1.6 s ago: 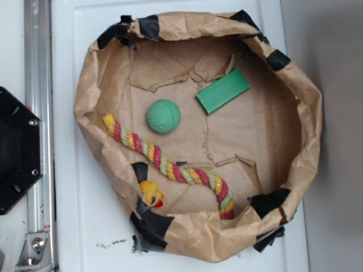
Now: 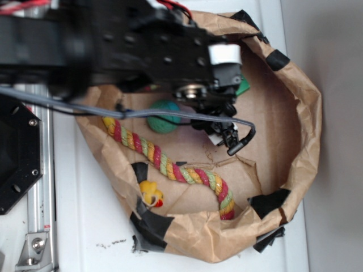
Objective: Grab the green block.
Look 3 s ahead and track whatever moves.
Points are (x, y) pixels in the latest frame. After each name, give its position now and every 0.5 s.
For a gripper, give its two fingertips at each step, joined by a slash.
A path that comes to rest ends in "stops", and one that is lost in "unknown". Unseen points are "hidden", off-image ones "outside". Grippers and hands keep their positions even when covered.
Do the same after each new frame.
green block: (223, 92) (223, 92) (222, 92) (221, 91) (196, 108) (213, 112) (223, 115)
black robot gripper: (200, 124)/(184, 76) (215, 114)/(196, 73) (226, 106)/(206, 73) (229, 103)/(214, 77) (205, 120)/(195, 93) (216, 129)/(213, 97) (223, 135)/(223, 100)

